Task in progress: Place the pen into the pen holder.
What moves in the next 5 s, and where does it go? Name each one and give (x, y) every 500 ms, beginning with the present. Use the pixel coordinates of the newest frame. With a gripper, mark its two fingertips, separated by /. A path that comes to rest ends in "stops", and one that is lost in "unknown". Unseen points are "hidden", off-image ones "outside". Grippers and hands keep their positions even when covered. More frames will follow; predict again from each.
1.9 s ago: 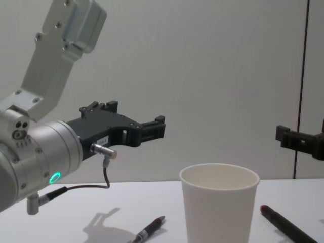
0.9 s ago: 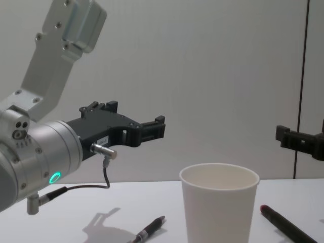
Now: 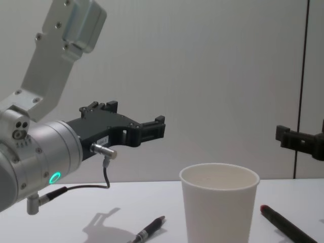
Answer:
right gripper: (280, 133)/(323, 127) (280, 133)/(323, 127) (271, 136)/(314, 128) (258, 148)/(293, 139) (256, 144)/(290, 133) (257, 147)/(291, 136) (262, 167)/(294, 155) (266, 186)/(298, 174) (269, 203)/(299, 190) (261, 207)/(292, 195) (253, 211)/(285, 200)

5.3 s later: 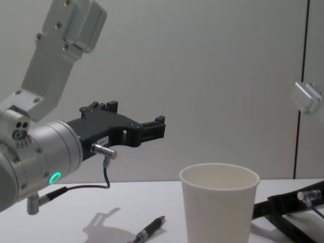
right gripper: (248, 213)/(281, 202) (248, 213)/(281, 202) (247, 214)/(280, 203) (248, 214)/(279, 203) (251, 214)/(276, 205) (254, 214)/(274, 206) (257, 214)/(272, 207) (259, 213)/(270, 208) stops

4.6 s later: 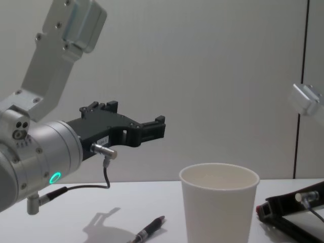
black marker with red ends: (291, 229) (291, 229) (289, 228) (279, 197) (273, 150) (272, 99) (269, 65) (252, 58) (228, 62) (215, 58) (203, 74)
right gripper: (260, 213)/(269, 209) (260, 213)/(269, 209) (259, 212)/(267, 207) (245, 180)/(253, 174) (239, 129)/(248, 125) (242, 76)/(250, 73) (243, 39)/(252, 37) (225, 31)/(234, 27) (196, 33)/(207, 29) (182, 20)/(194, 17) (171, 32)/(184, 29)

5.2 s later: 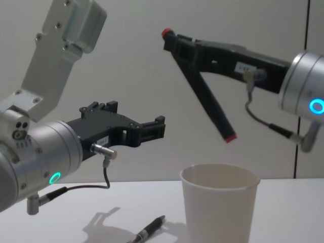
black marker with red ends: (199, 86) (183, 97) (189, 115) (195, 136) (196, 150) (196, 157) (199, 163) (196, 173) (189, 183) stops
white paper cup: (219, 209) (219, 209) (219, 209) (219, 209) (218, 208) (212, 207) stops
right gripper: (168, 44)/(181, 41) (151, 55)/(165, 52) (157, 73)/(169, 70) (162, 94)/(174, 91) (161, 108)/(173, 104) (162, 116)/(174, 112) (166, 122)/(177, 117) (162, 125)/(183, 119) (162, 117)/(197, 109) (198, 80)/(239, 71) (239, 66)/(282, 58)

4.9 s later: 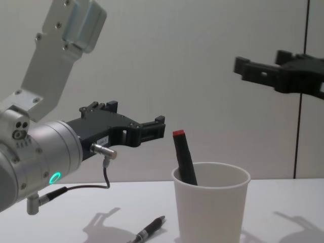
right gripper: (239, 66)/(282, 58) outside outside outside outside outside outside outside (304, 161)/(323, 155) (286, 140)/(323, 133) (280, 133)/(323, 127)

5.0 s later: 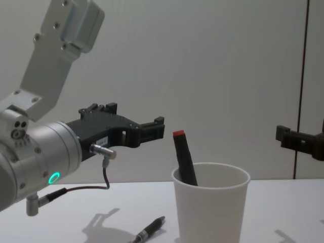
left gripper: (112, 108)/(160, 123) (104, 126)/(151, 136) (98, 160)/(145, 172) (96, 180)/(143, 194) (94, 200)/(141, 214) (94, 216)/(142, 229) (96, 226)/(143, 240) (97, 231)/(143, 242) (102, 232)/(138, 242) (106, 234)/(135, 242) (108, 235)/(132, 242)

